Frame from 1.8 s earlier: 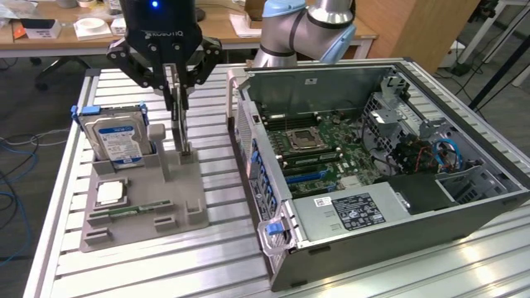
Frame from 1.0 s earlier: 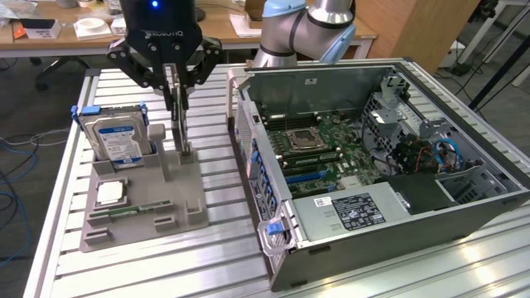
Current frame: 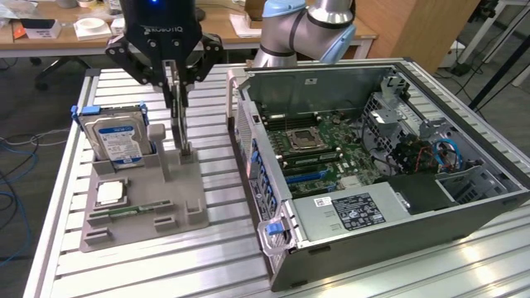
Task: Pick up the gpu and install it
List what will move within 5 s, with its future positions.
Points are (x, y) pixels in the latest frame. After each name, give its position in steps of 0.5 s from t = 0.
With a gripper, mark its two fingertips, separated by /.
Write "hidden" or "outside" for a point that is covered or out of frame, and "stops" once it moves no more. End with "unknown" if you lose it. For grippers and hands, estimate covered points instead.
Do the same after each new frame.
graphics card: (178, 111) (177, 103) (176, 95) (176, 94) (177, 94) (179, 93) (186, 93) (192, 92) (197, 92) stops
gripper: (183, 104)/(171, 104) (183, 99)/(170, 100) (181, 90)/(169, 91) (181, 89)/(168, 90) (182, 89)/(169, 90) (183, 89)/(170, 89) (188, 89)/(175, 89) (195, 88)/(183, 89) (203, 88)/(190, 88) stops

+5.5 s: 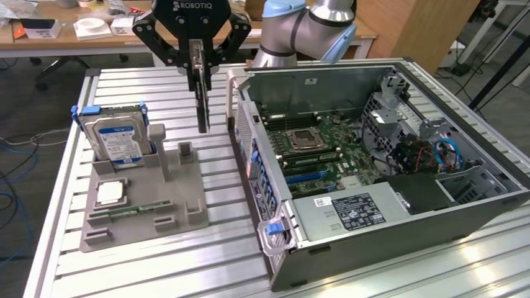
graphics card: (202, 91) (202, 91) (202, 91) (202, 91) (204, 91) (208, 91) (212, 91) (217, 90) (222, 90) (230, 89) (238, 88)
gripper: (206, 87)/(193, 88) (206, 87)/(193, 88) (206, 87)/(193, 88) (206, 87)/(193, 88) (206, 87)/(193, 88) (206, 87)/(193, 88) (206, 87)/(194, 88) (215, 87)/(203, 87) (225, 86)/(213, 86) (233, 85)/(221, 86) (242, 85)/(230, 85)

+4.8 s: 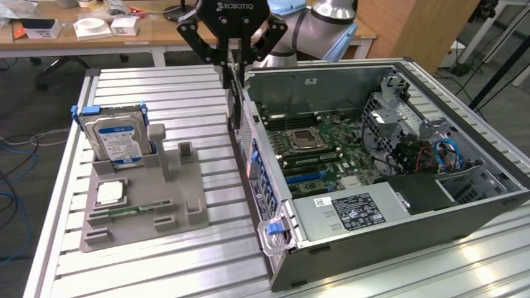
graphics card: (235, 89) (242, 88) (250, 88) (260, 87) (269, 87) (279, 86) (290, 86) (301, 85) (312, 84) (323, 83) (330, 83)
gripper: (238, 85)/(226, 85) (247, 84)/(235, 85) (252, 84)/(240, 85) (261, 83)/(250, 84) (271, 82)/(260, 83) (281, 82)/(270, 82) (291, 81)/(280, 81) (303, 80)/(293, 80) (316, 79)/(306, 79) (329, 78)/(319, 78) (341, 77)/(332, 78)

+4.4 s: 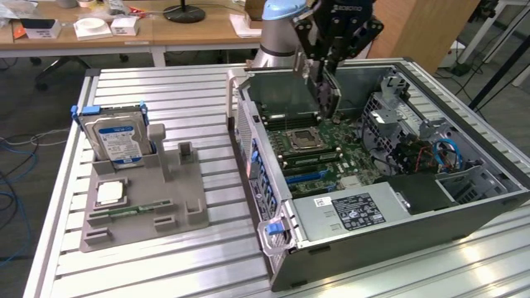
graphics card: (321, 84) (328, 83) (336, 82) (343, 82) (347, 81) stops
gripper: (326, 78)/(316, 79) (339, 77)/(329, 78) (351, 77)/(342, 77) (353, 77)/(344, 77) (353, 77)/(344, 77) (353, 77)/(344, 77) (353, 77)/(343, 77) (353, 76)/(344, 77) (355, 76)/(346, 77) stops

